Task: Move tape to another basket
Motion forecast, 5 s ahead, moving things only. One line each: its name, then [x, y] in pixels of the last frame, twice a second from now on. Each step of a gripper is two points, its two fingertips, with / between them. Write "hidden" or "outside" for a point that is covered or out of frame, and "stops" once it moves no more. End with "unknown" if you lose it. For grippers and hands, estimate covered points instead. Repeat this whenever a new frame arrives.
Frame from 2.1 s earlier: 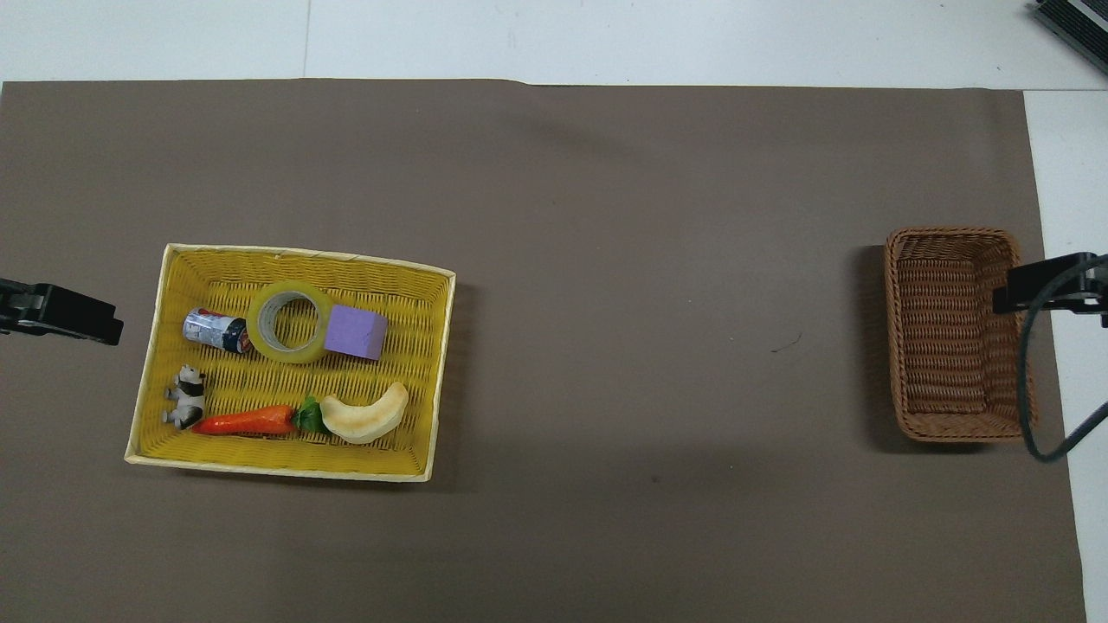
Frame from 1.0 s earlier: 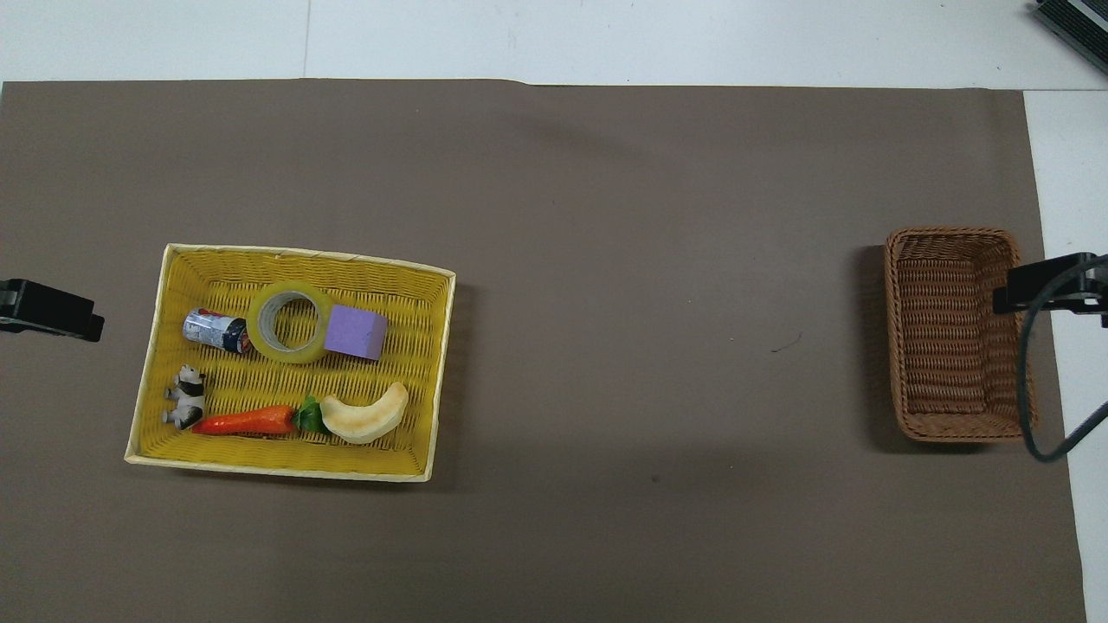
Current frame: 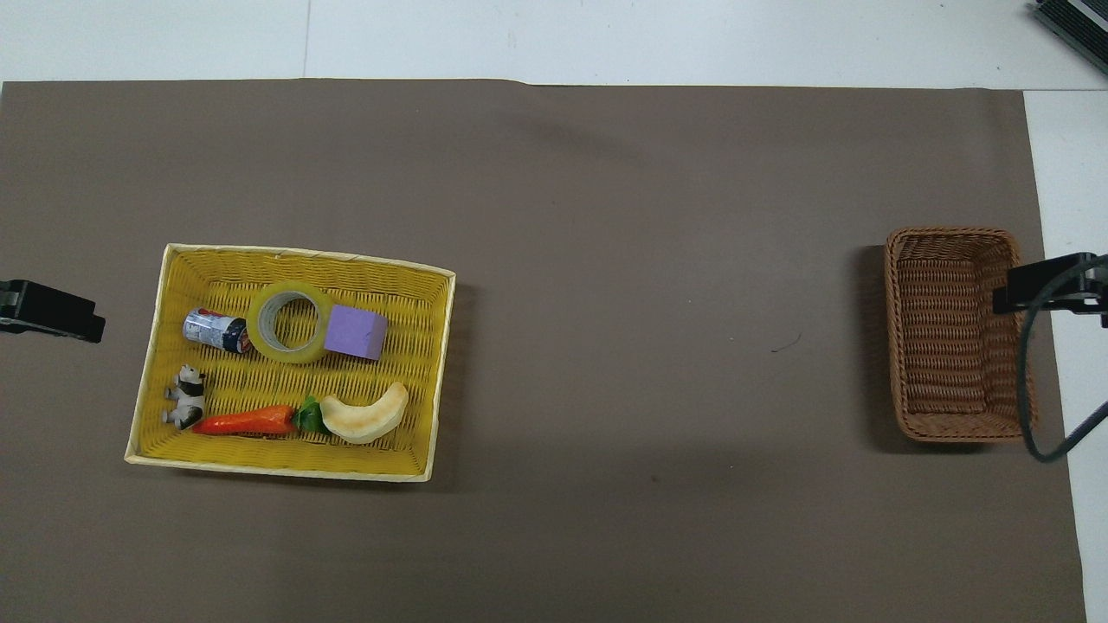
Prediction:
robot's left gripper: [90, 328]/outside [91, 329]/outside [90, 329]/outside [122, 325]/[25, 318] [192, 316]/[111, 310] [231, 310]/[171, 304] [272, 310]/[220, 300] [280, 315]/[232, 305] [288, 332]/[249, 318] [276, 334]/[263, 330] [252, 313]/[238, 308]

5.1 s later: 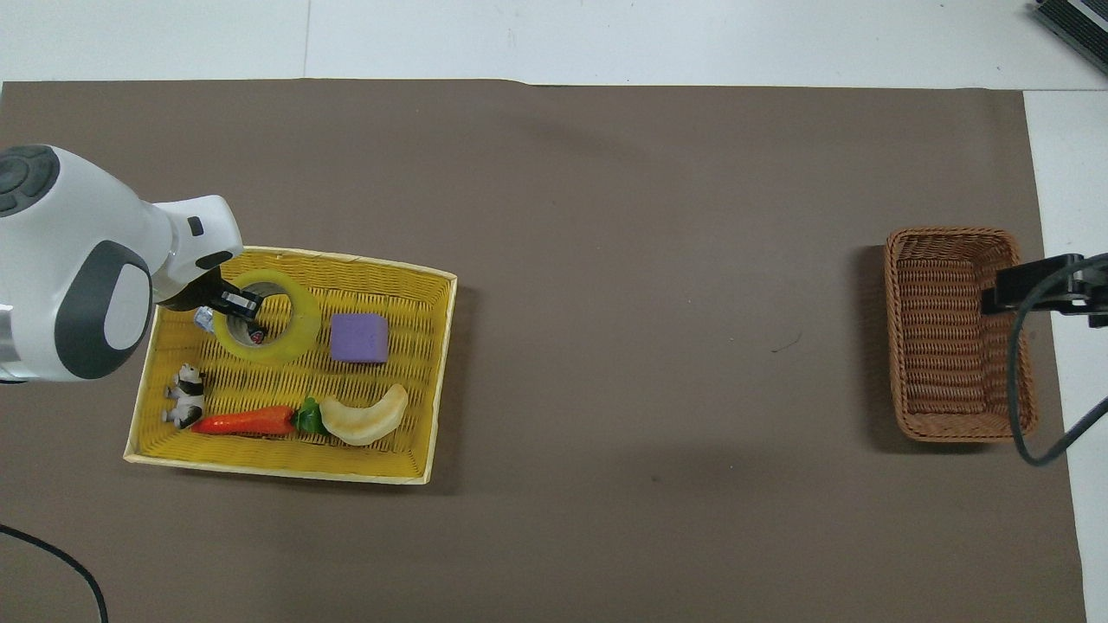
yellow tape roll: [267, 317] [237, 296] [324, 300] [448, 311] [549, 326] [593, 327] [608, 316] [615, 308] [629, 305] [687, 291] [821, 281]
robot's left gripper: [249, 311]/[234, 306] [218, 296]/[201, 294] [306, 304]/[289, 305] [424, 328]/[407, 332] [526, 336]/[509, 342] [578, 345]/[560, 351] [584, 327]/[567, 334] [588, 319]/[571, 326] [593, 290]/[550, 312] [535, 276]/[462, 320] [373, 227]/[303, 266]
robot's right gripper: [1091, 317]/[991, 305] [990, 290]/[904, 280] [791, 261]/[715, 248] [682, 286]/[618, 261] [633, 302]/[573, 282] [640, 305]/[583, 296] [662, 312]/[609, 306] [655, 317]/[616, 312] [642, 318]/[635, 317] [660, 309]/[660, 309] [846, 290]/[846, 290]

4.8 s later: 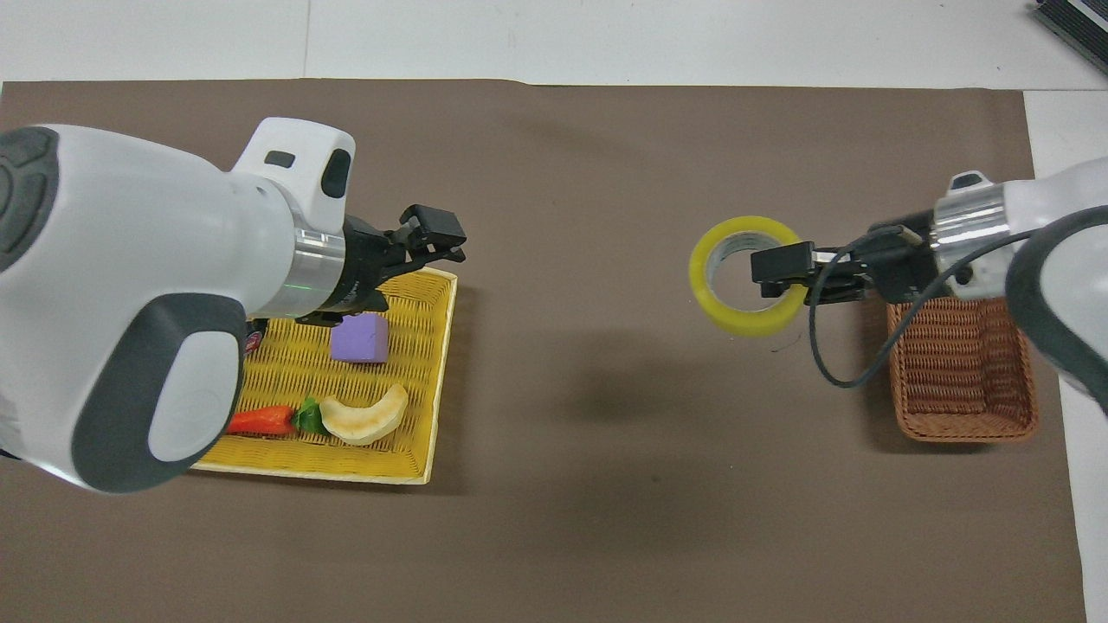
yellow tape roll: [750, 275] [903, 289] [975, 307] [971, 319] [960, 322] [953, 324] [952, 322] stops
robot's left gripper: [452, 250]/[383, 297] [290, 221]/[213, 243] [200, 274]/[113, 278] [145, 315]/[49, 319] [119, 325]/[17, 325] stops
robot's right gripper: [744, 291]/[744, 291] [931, 298]/[931, 298] [977, 321]/[977, 321] [962, 329]/[962, 329] [952, 333]/[952, 333] [949, 335]/[942, 333] [971, 333]/[942, 325] [1000, 283]/[967, 279] [1033, 227]/[977, 230] [1017, 221]/[942, 215] [1018, 243]/[931, 226]

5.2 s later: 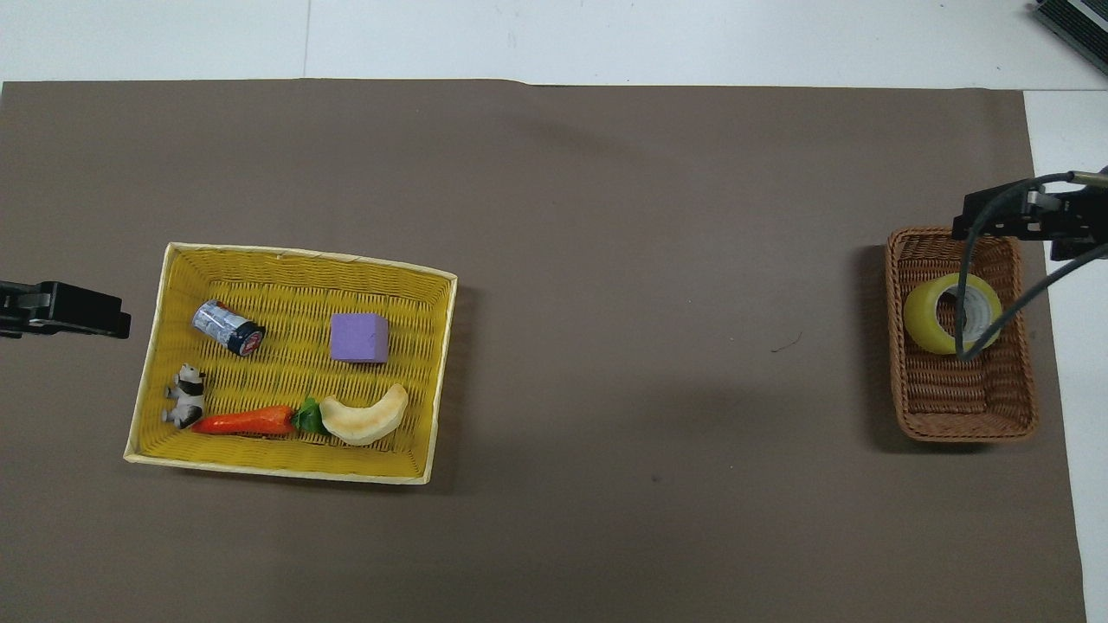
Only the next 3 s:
robot's right gripper: [1049, 251]/[958, 231] [1104, 287]/[998, 270] [1086, 319]/[982, 302] [1085, 343]/[981, 335] [1082, 352]/[979, 345] [1082, 352]/[979, 345] [1096, 332]/[991, 330]

